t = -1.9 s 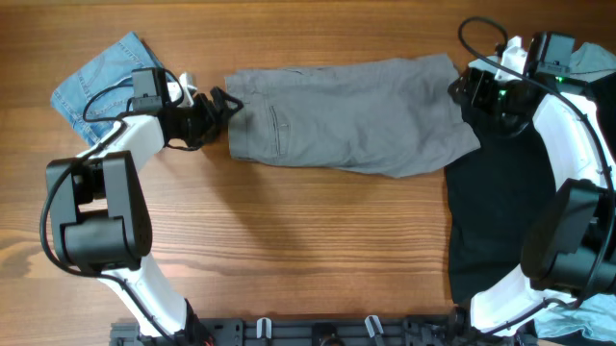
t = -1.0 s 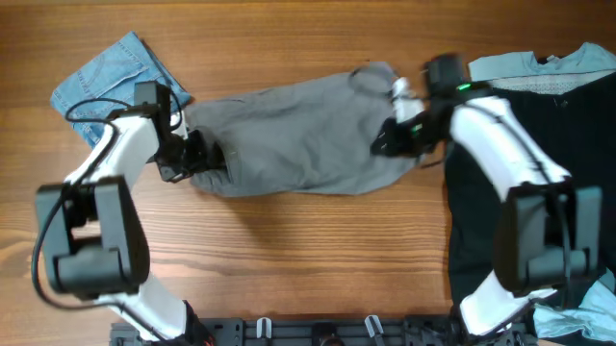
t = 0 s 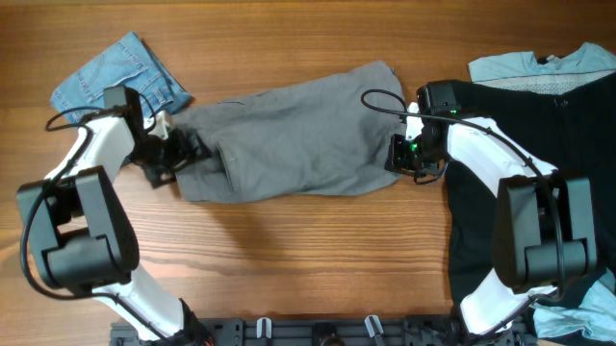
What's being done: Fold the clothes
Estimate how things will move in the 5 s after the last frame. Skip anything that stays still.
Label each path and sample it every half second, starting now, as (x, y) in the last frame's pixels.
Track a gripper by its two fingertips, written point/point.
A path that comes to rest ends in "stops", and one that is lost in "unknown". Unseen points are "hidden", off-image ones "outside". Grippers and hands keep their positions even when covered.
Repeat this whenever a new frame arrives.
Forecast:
grey shorts: (298, 140) (292, 140) (262, 142) (273, 145) (282, 147) (282, 147) (294, 156) (297, 158) (304, 156) (312, 156) (313, 160)
robot's left gripper: (183, 175)/(212, 155) (195, 174)/(195, 174) (211, 96)/(211, 96) (283, 137)/(328, 143) (185, 84)/(211, 77) (207, 114)/(238, 102) (218, 128)/(245, 118) (248, 142)/(266, 138) (235, 150)/(263, 142) (259, 191)/(269, 188) (241, 188)/(252, 181)
robot's right gripper: (387, 165)/(396, 167) (390, 172)/(396, 174) (391, 167)/(397, 168) (388, 166)/(399, 169) (364, 153)/(381, 154) (309, 148)/(324, 149) (340, 175)/(361, 181) (340, 113)/(341, 113) (336, 140)/(336, 140) (341, 129)/(343, 130) (356, 190)/(358, 192)

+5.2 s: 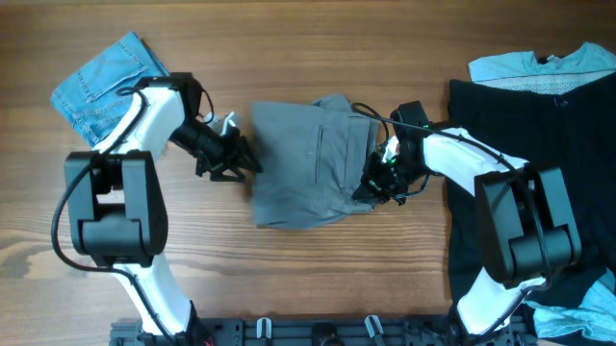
grey shorts: (313, 162) (311, 161) (311, 127) (308, 124) (313, 124) (322, 118) (305, 133) (218, 67) (137, 81) (120, 92) (118, 97)
robot's left gripper: (247, 179)/(261, 170) (274, 220)/(277, 219) (242, 146)/(247, 142) (234, 137)/(258, 113) (262, 177)/(290, 153) (291, 138)/(311, 115) (283, 141)/(284, 140) (199, 52)/(200, 51) (98, 73)/(104, 67) (78, 154)/(102, 116) (78, 109)/(125, 87)
robot's right gripper: (354, 195)/(355, 196) (344, 182)/(346, 184) (331, 133)/(336, 134) (352, 126)/(356, 129) (350, 133)/(353, 135) (348, 134)/(351, 136) (339, 147)/(341, 149) (336, 127)/(340, 127) (337, 132)/(341, 132) (336, 134)/(340, 134) (349, 132)/(358, 127)

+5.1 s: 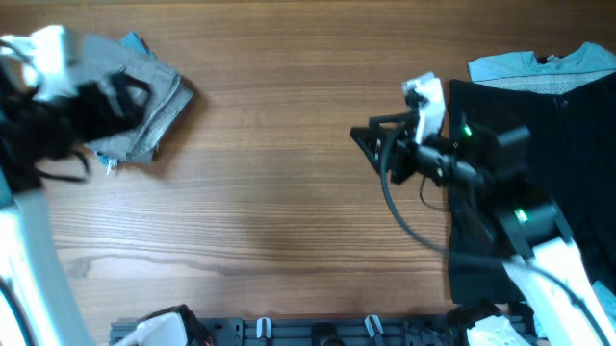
robot's left gripper: (103, 104)/(159, 93) (121, 133)/(190, 136) (120, 133)/(189, 136) (120, 134)/(188, 136) (120, 134)/(188, 137) (120, 134)/(188, 137) (120, 134)/(188, 136) (104, 113)/(178, 119) (124, 168)/(186, 167) (145, 185)/(198, 183) (147, 173)/(201, 176)
robot's right gripper: (345, 143)/(366, 130) (343, 160)/(383, 130) (339, 147)/(377, 128) (371, 199)/(420, 152) (408, 198)/(460, 180) (401, 194)/(448, 180) stops

